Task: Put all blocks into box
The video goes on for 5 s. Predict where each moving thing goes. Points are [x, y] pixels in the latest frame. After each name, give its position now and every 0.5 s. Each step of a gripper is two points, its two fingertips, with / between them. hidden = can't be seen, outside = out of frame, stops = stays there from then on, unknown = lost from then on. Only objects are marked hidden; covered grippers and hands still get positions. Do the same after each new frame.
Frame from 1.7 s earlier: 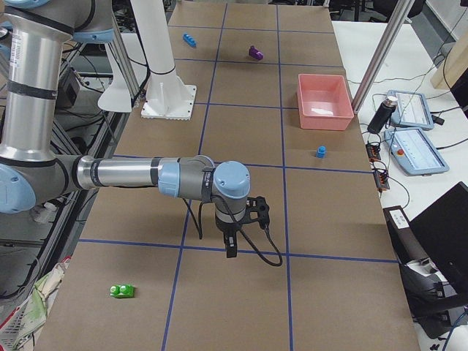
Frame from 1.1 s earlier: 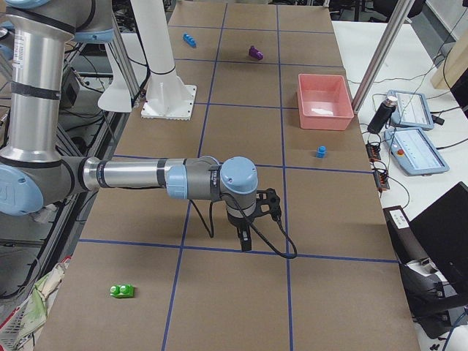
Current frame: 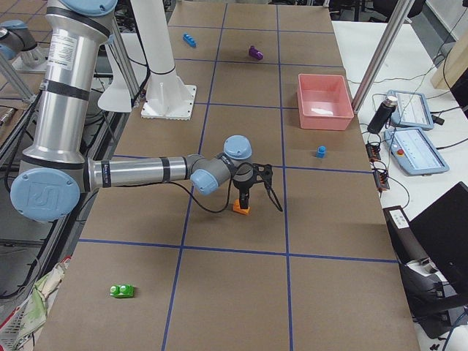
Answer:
orange block: [241, 208] [241, 208] [248, 197] [256, 186] [277, 162] [307, 130] [316, 118] [325, 107] [323, 107] [319, 110] [316, 113]
robot's left gripper: outside/[273, 2] outside/[273, 3] outside/[273, 3] outside/[273, 3] outside/[273, 3] outside/[273, 4] outside/[273, 4] outside/[273, 4] outside/[274, 5] [278, 16]/[271, 20] [268, 39]/[260, 44]
robot's right gripper: [248, 188]/[247, 207] [242, 193]/[240, 210] [239, 200]/[236, 214] [241, 198]/[240, 204] [273, 157]/[274, 164] [309, 121]/[310, 127] [327, 99]/[328, 104] [323, 101]/[323, 105] [322, 98]/[324, 108] [332, 94]/[334, 106] [325, 111]/[327, 127]

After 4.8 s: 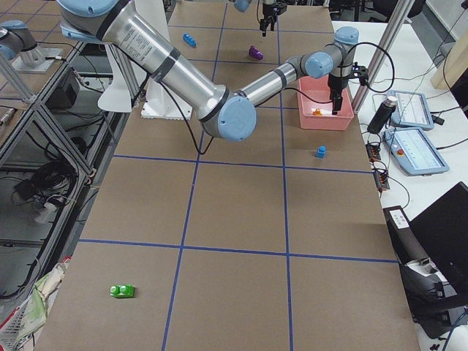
purple block: [255, 53] [255, 53] [255, 53] [260, 52] [270, 51] [286, 55] [308, 63] [314, 74] [312, 88] [312, 92] [312, 92]
robot's left gripper: [272, 32]/[264, 38] [263, 45]/[254, 51] [258, 51]/[250, 56] [256, 54]/[253, 56] [264, 51]/[262, 53] [285, 50]/[284, 53] [309, 60]/[309, 64] [315, 70]/[316, 74] [315, 75]/[315, 80] [315, 71]/[316, 81] [315, 71]/[315, 81]
robot's right gripper: [331, 101]/[334, 115] [315, 125]/[317, 141] [314, 128]/[315, 144] [314, 129]/[315, 145] [313, 133]/[315, 149] [316, 140]/[319, 157] [315, 141]/[317, 156] [316, 139]/[319, 154] [316, 139]/[319, 154] [322, 138]/[325, 152] [325, 138]/[327, 152]

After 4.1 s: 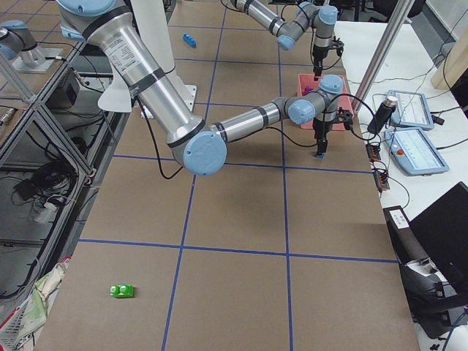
small blue block: [320, 152] [320, 152] [320, 152] [325, 146] [333, 136] [341, 124] [341, 102] [338, 113] [332, 115] [328, 114] [328, 114]
robot's left gripper: [315, 74]/[315, 81] [315, 71]/[315, 81] [314, 72]/[314, 81] [312, 73]/[312, 83] [311, 74]/[311, 84] [310, 75]/[309, 85] [315, 66]/[312, 75] [316, 56]/[313, 64] [298, 43]/[296, 48] [267, 37]/[262, 41] [231, 38]/[224, 43]
robot's right gripper: [317, 139]/[319, 154] [324, 136]/[327, 150] [324, 141]/[326, 154] [320, 146]/[321, 158] [322, 149]/[323, 154] [342, 121]/[341, 126] [344, 99]/[343, 104] [341, 94]/[338, 106] [348, 103]/[347, 115] [349, 110]/[350, 125] [333, 121]/[334, 136]

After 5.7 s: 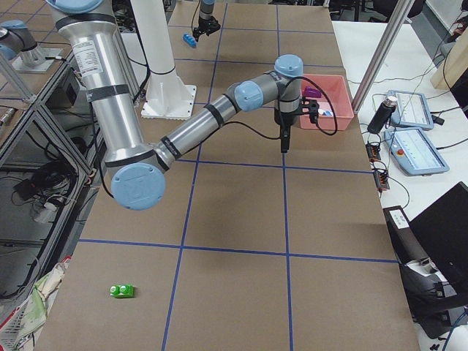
long blue block: [189, 40] [189, 40] [190, 40] [191, 39] [194, 39] [211, 42] [237, 47] [272, 54] [301, 62] [322, 72] [323, 86]
robot's left gripper: [207, 38]/[197, 43] [198, 39]/[188, 44] [196, 40]/[186, 45] [193, 42]/[189, 44] [197, 42]/[193, 43] [211, 42]/[208, 44] [238, 43]/[236, 45] [272, 51]/[271, 53] [308, 56]/[309, 59] [325, 66]/[327, 70] [325, 68]/[326, 77]
robot's right gripper: [284, 135]/[284, 152] [266, 138]/[266, 156] [266, 138]/[266, 156] [267, 136]/[267, 154] [267, 136]/[267, 154] [268, 139]/[268, 157] [275, 149]/[275, 167] [281, 150]/[283, 168] stops

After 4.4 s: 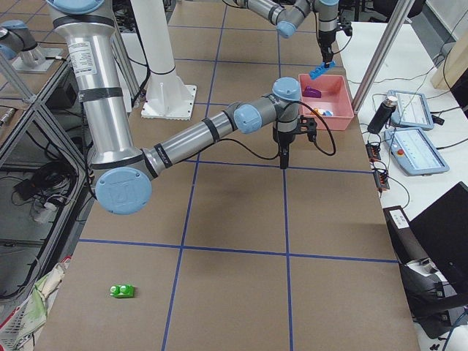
long blue block: [322, 69] [323, 84] [324, 97] stops
green block: [122, 291] [122, 291] [122, 291] [122, 291] [122, 291] [122, 291] [122, 291] [122, 292] [122, 293] [122, 295] [161, 289]
robot's left gripper: [324, 64]/[326, 68] [325, 69]/[327, 76] [325, 63]/[325, 72] [320, 48]/[317, 56] [315, 24]/[308, 31] [303, 9]/[295, 15] [297, 5]/[289, 11] stops
robot's right gripper: [282, 150]/[283, 168] [282, 150]/[283, 168] [281, 151]/[283, 169] [260, 177]/[261, 197] [215, 213]/[214, 236] [170, 239]/[166, 264] [134, 273]/[128, 300] [121, 278]/[114, 306] [119, 280]/[113, 306] [120, 290]/[117, 300] [134, 293]/[132, 303]

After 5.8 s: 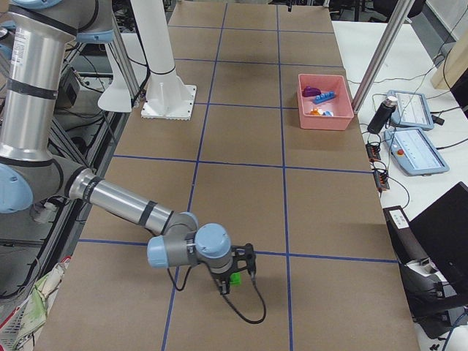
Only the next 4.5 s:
green block: [230, 278] [270, 221] [310, 165] [335, 123] [334, 105] [319, 102] [317, 108] [317, 108] hidden hidden
robot's left gripper: [296, 6]/[289, 13] [296, 9]/[290, 16] [296, 15]/[291, 21] [296, 18]/[291, 25] [296, 20]/[291, 27] [296, 22]/[290, 29] [295, 22]/[290, 29] [289, 21]/[284, 28] [284, 5]/[281, 11] outside
robot's right gripper: [223, 276]/[224, 286] [290, 222]/[292, 231] [315, 158]/[316, 164] [335, 118]/[334, 123] [334, 100]/[333, 105] [322, 87]/[320, 92] [319, 80]/[315, 92] [330, 97]/[330, 109] [335, 121]/[337, 135] [323, 158]/[327, 175]

